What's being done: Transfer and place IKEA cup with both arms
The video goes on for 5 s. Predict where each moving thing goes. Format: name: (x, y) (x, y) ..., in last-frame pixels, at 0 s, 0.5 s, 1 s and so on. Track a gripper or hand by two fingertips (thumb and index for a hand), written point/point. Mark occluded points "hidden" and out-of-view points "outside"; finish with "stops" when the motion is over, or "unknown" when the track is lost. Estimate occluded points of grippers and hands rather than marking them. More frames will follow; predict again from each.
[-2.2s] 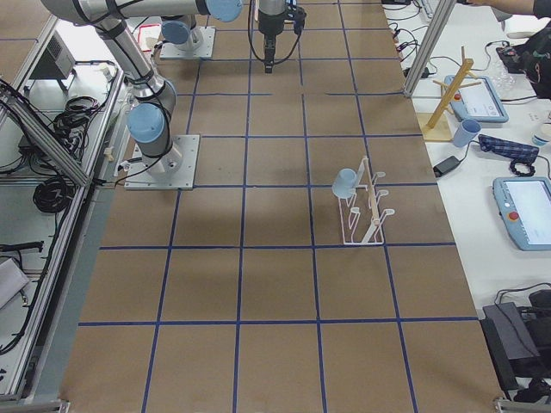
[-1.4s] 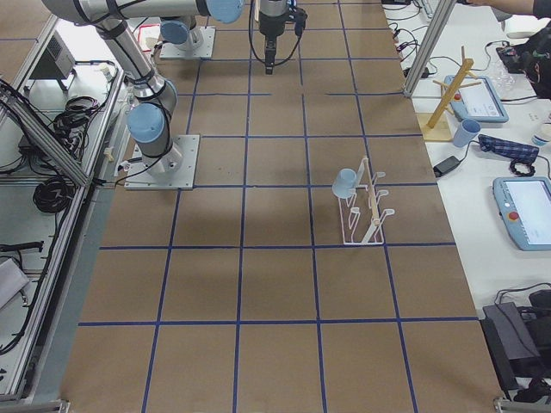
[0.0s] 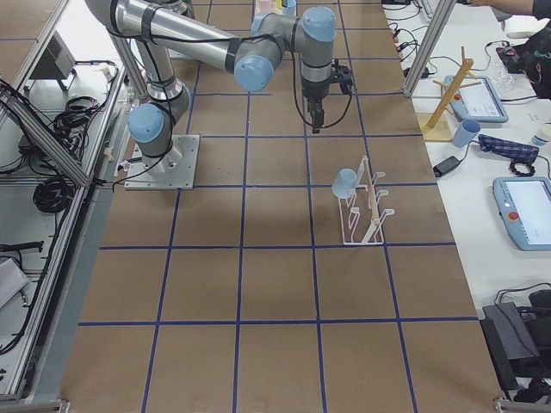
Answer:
light blue cup: (345, 183) (345, 183) (345, 183) (345, 183) (345, 183) (345, 183) (343, 182) (343, 181) (341, 174) (336, 160) (324, 133)
human hand: (469, 4)/(460, 2) outside outside outside outside outside outside outside outside outside (488, 24)/(478, 21)
robot's left gripper: (288, 8)/outside (291, 4)/outside outside outside outside outside outside (301, 7)/outside (296, 9)/outside (295, 9)/outside (290, 9)/outside
robot's right gripper: (316, 120)/(322, 141) (334, 148)/(342, 168) (341, 159)/(349, 179) (346, 164)/(354, 185) (346, 166)/(353, 187) (344, 168)/(351, 188) (344, 170)/(350, 187) (344, 171)/(349, 185) (343, 169)/(349, 183) (337, 152)/(343, 166) (326, 123)/(332, 138)

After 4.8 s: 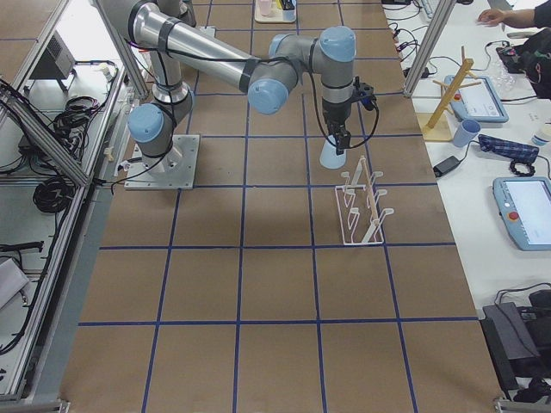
light blue cup: (333, 152) (315, 111) (308, 68) (309, 31) (302, 18) (297, 10) (295, 8) (292, 5) (291, 4) stops
robot's right gripper: (334, 141)/(340, 155) (314, 94)/(319, 112) (310, 44)/(308, 66) (316, 25)/(308, 45) (307, 19)/(297, 36) (302, 9)/(292, 25) (301, 11)/(290, 26) (300, 11)/(289, 25) (298, 8)/(286, 22) stops

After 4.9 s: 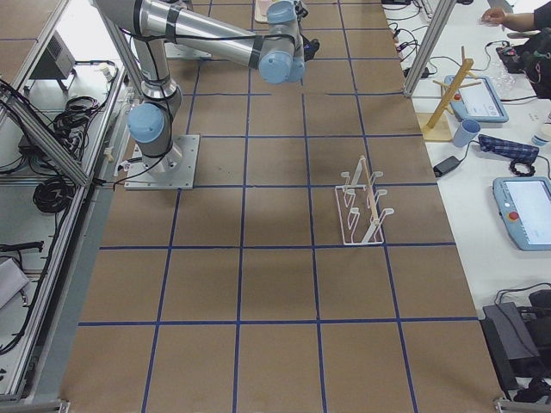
robot's left gripper: (291, 2)/outside outside outside outside outside outside outside outside outside outside outside
robot's right gripper: (297, 5)/(285, 18) (298, 4)/(286, 17) (302, 2)/(284, 20) (312, 1)/(292, 19) (316, 17)/(296, 37) (299, 38)/(284, 63) (279, 56)/(266, 79) (277, 63)/(267, 82) (276, 65)/(269, 81) (269, 59)/(263, 77) (266, 59)/(261, 77)

